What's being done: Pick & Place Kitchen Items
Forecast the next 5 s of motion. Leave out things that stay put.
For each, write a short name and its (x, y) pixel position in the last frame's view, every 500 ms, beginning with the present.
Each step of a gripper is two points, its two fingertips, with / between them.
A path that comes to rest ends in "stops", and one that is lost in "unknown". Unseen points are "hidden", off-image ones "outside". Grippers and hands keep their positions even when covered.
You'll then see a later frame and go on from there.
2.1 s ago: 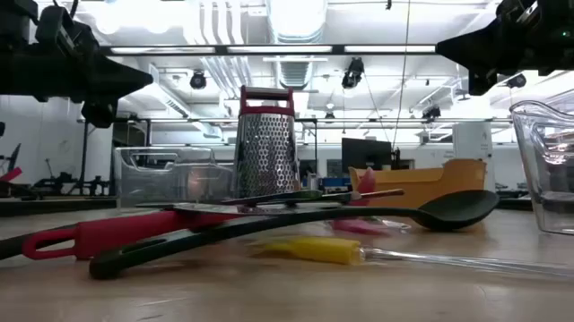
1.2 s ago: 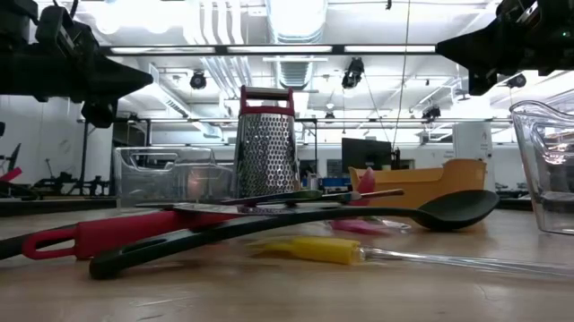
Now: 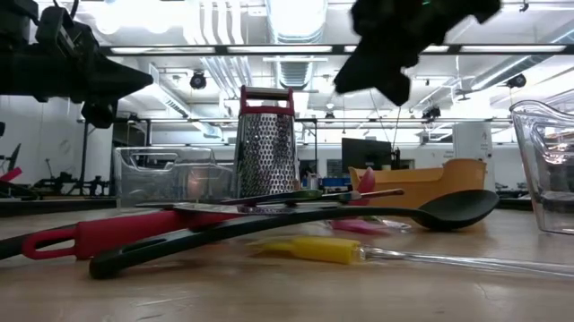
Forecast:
copper table knife: (326, 198) (326, 198) (326, 198) (329, 198) (332, 196) (323, 163) (355, 118) (390, 152) (397, 165) (399, 171) (399, 172)
shiny pinkish table knife: (291, 207) (291, 207) (291, 207) (296, 207) (312, 208) stops
iridescent table knife: (267, 198) (267, 198) (267, 198) (267, 199) (301, 200) stops
red serving spoon: (208, 219) (208, 219) (208, 219) (213, 216) (253, 216) stops
black curved spoon: (126, 226) (126, 226) (126, 226) (127, 222) (145, 220) stops
purple table knife: (206, 208) (206, 208) (206, 208) (176, 193) (40, 232) stops
robot's right gripper: (331, 90)/(333, 95) (292, 161)/(301, 168) (300, 206)/(307, 206) (307, 211)/(311, 210) (307, 208)/(307, 208) (307, 163)/(307, 163) (344, 120)/(344, 120) (386, 155)/(386, 155) (392, 169)/(392, 169) (400, 176)/(400, 176) (399, 176)/(401, 176)

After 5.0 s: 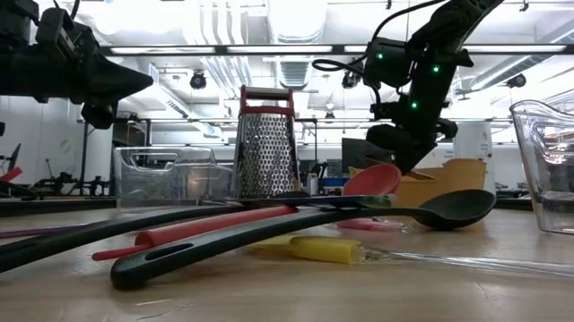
copper table knife: (399, 172) (399, 185) stops
shiny pinkish table knife: (312, 208) (312, 208) (312, 208) (312, 208) (312, 208) (312, 208) (312, 208) (312, 208) (312, 208) (317, 203) (328, 188)
robot's right gripper: (399, 176)/(401, 176) (397, 176)/(402, 174) (379, 162)/(386, 160) (358, 140)/(365, 138) (342, 124)/(348, 123) (303, 114)/(306, 119) (269, 167)/(274, 172) (273, 188)/(281, 192) (286, 206)/(291, 206) (295, 215)/(298, 214) (296, 214)/(297, 214)

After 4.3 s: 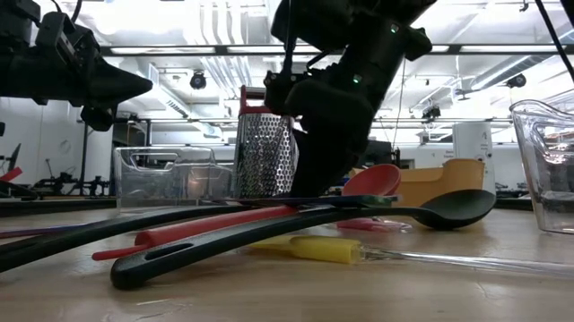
shiny pinkish table knife: (312, 208) (323, 194) (335, 179) (347, 164) (361, 147) (387, 120) (403, 134) (401, 152) (398, 154) (400, 174) (401, 183)
red serving spoon: (255, 215) (254, 215) (252, 215) (247, 215) (240, 217) (235, 217) stops
robot's right gripper: (292, 212)/(296, 212) (296, 215)/(297, 215) (300, 205)/(301, 204) (314, 160)/(315, 159) (333, 151)/(335, 151) (363, 128)/(365, 127) (390, 135)/(394, 134) (399, 161)/(402, 161) (400, 166)/(403, 165) (399, 167)/(406, 165) (368, 142)/(376, 141)

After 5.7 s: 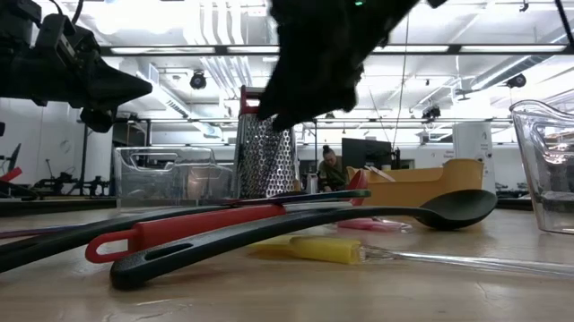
iridescent table knife: (300, 198) (298, 198) (298, 198) (305, 199) (308, 169) (337, 112) (367, 105) (387, 134) (400, 156) (401, 167) (402, 178)
robot's right gripper: (255, 120)/(269, 131) (246, 198)/(260, 199) (250, 210)/(262, 210) (261, 214)/(264, 213) (262, 187)/(265, 188) (321, 104)/(323, 104) (379, 117)/(381, 116) (397, 158)/(400, 157) (395, 159)/(398, 159) (397, 172)/(401, 172) (396, 185)/(403, 184)

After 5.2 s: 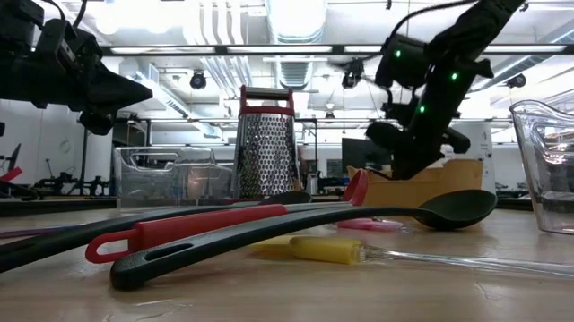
red serving spoon: (235, 217) (235, 217) (235, 217) (241, 203) (257, 171) (273, 138) (375, 75) (443, 69) (496, 79) (550, 89) (557, 96)
black curved spoon: (148, 220) (148, 220) (148, 220) (157, 218) (178, 212) (200, 207) stops
robot's right gripper: (393, 181)/(401, 180) (361, 135)/(358, 132) (377, 167)/(359, 158) (372, 194)/(348, 182) (365, 196)/(360, 194) (369, 157)/(368, 157) (430, 81)/(429, 81) (566, 3)/(565, 5) outside outside outside

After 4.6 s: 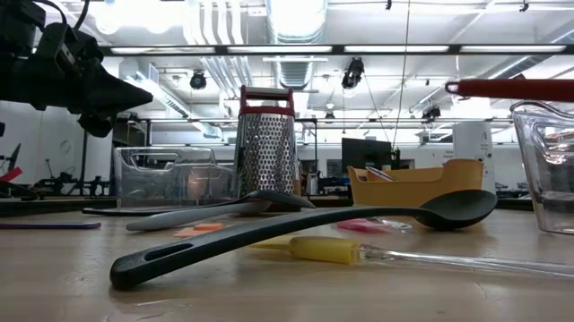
red serving spoon: (561, 91) (556, 97) (552, 104) stops
black serving spoon: (302, 222) (302, 222) (302, 222) (302, 222) (302, 222) (302, 222) (302, 222) (306, 218) (314, 207) (350, 158) (393, 100)
clear plastic container: (549, 167) (555, 167) (561, 167) stops
robot's right gripper: outside outside outside outside (424, 77)/(408, 76) (361, 109)/(342, 110) (386, 180)/(360, 176) (402, 228)/(370, 217) (381, 227)/(367, 222) (307, 155)/(301, 153) (297, 58)/(299, 63)

